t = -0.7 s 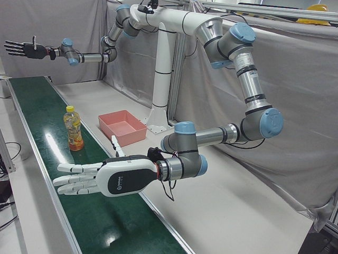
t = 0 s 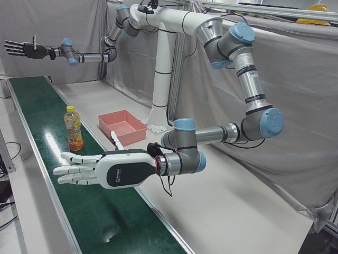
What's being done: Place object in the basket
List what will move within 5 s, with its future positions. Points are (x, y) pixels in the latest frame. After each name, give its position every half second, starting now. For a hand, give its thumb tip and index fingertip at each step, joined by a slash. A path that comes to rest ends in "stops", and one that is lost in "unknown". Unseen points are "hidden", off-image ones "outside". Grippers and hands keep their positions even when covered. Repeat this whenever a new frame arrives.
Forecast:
orange drink bottle with yellow cap: (73, 129) (73, 129) (73, 129) (73, 129) (73, 129) (73, 129) (73, 129) (76, 125) (82, 116) (89, 106) (98, 102)
right robot hand: (112, 132)/(61, 155) (108, 129)/(61, 145) (104, 127)/(61, 134) (96, 120)/(53, 127) (90, 117)/(48, 127) (85, 116)/(47, 127) (82, 116)/(52, 125) (83, 113)/(59, 121) (89, 105)/(66, 112) (95, 97)/(74, 103) (103, 94)/(85, 99)

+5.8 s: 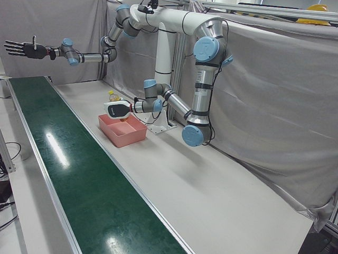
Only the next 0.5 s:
orange drink bottle with yellow cap: (118, 107) (112, 118)

